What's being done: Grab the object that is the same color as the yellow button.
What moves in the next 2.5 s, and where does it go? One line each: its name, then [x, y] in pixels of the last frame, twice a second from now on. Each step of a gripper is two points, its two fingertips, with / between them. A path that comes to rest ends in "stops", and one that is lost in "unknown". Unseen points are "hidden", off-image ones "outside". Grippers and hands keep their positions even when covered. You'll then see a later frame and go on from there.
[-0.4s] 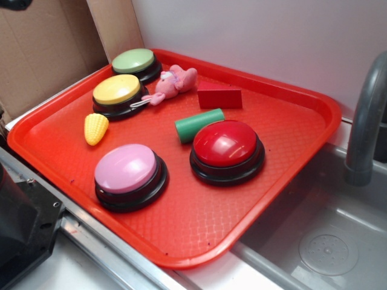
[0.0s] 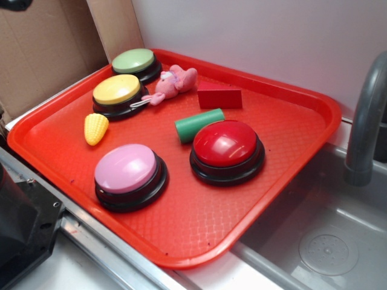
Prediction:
robot's right gripper: outside/[22, 10] [21, 48]/[67, 40] [64, 98]/[107, 86] [80, 127]/[120, 117] [91, 132]/[126, 123] [91, 115]/[123, 110]

